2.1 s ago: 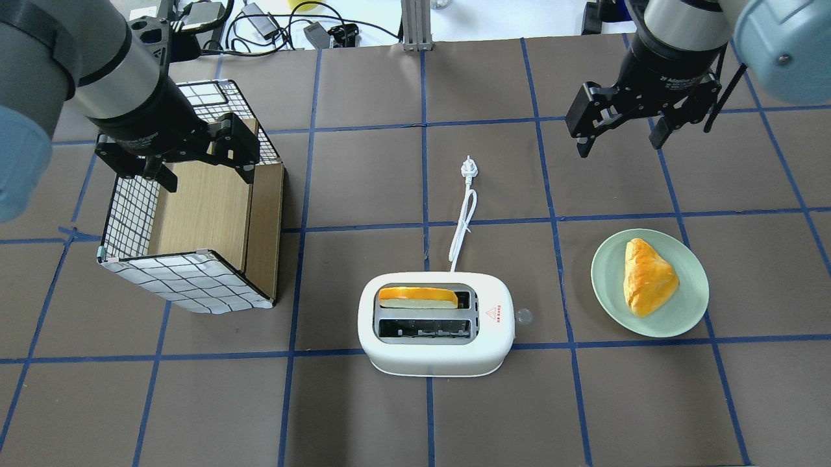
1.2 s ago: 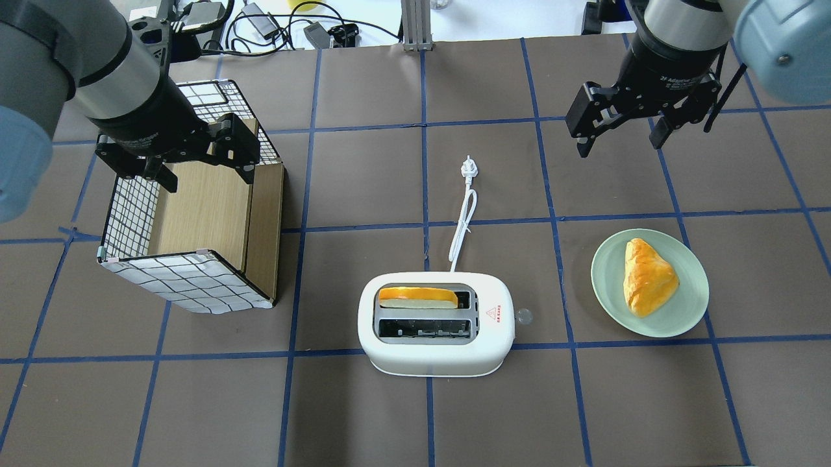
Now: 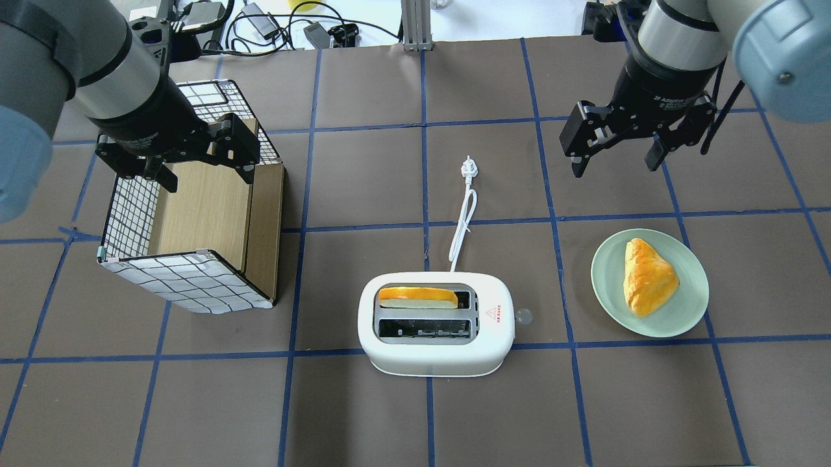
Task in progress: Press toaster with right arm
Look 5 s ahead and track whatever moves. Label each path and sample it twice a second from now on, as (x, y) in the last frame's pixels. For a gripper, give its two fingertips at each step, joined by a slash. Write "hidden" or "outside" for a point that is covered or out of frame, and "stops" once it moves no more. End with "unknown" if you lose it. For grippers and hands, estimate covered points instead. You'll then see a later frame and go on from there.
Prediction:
robot's right gripper: (579, 171)/(647, 165) (578, 218)/(642, 215) (583, 257)/(604, 258) (556, 304)/(557, 304) (538, 312)/(538, 312) (531, 309)/(531, 309) (530, 316)/(530, 316) (526, 321)/(527, 321) (526, 315)/(526, 315) (524, 322)/(524, 322) (523, 322)/(523, 322)

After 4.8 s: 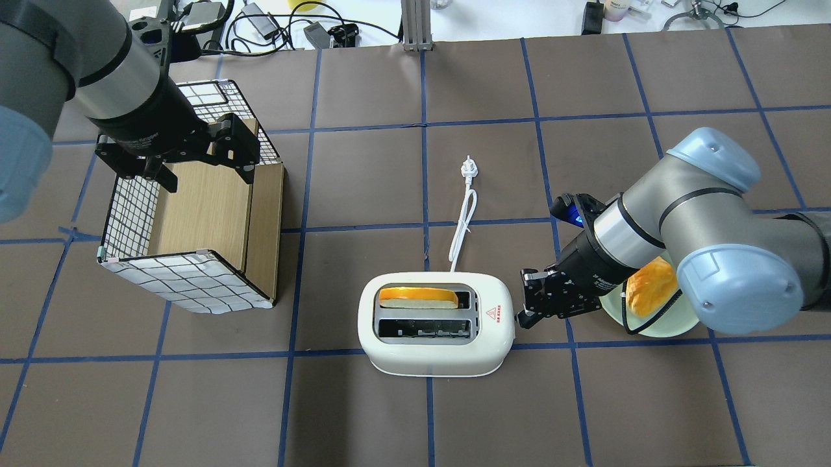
robot's right gripper: (523, 323)/(523, 323) (522, 321)/(522, 321) (522, 321)/(522, 321) (520, 326)/(520, 327) (519, 330)/(520, 330) (523, 316)/(523, 316) (528, 286)/(528, 286) (555, 243)/(555, 243) (598, 203)/(601, 204) (619, 167)/(653, 170) (627, 136)/(702, 130)

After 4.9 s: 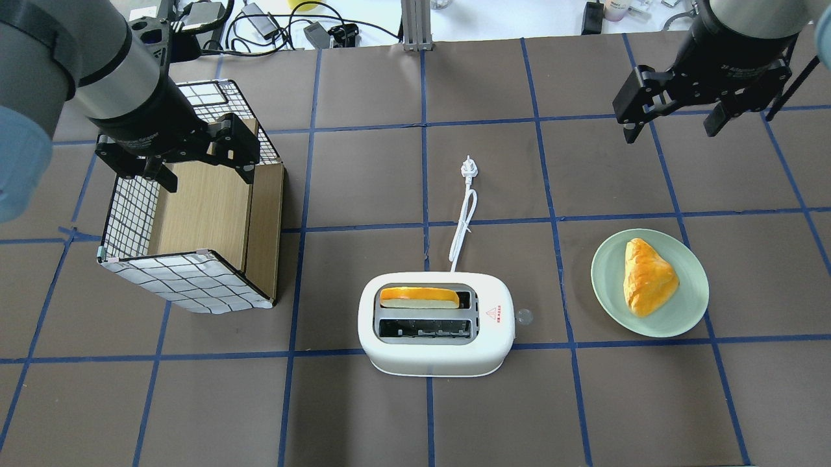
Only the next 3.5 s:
robot's right gripper: (630, 137)/(704, 131) (579, 117)/(652, 117) (556, 124)/(625, 125) (566, 123)/(635, 122) (570, 122)/(639, 122) (592, 117)/(661, 117) (594, 118)/(663, 120) (586, 119)/(656, 123)

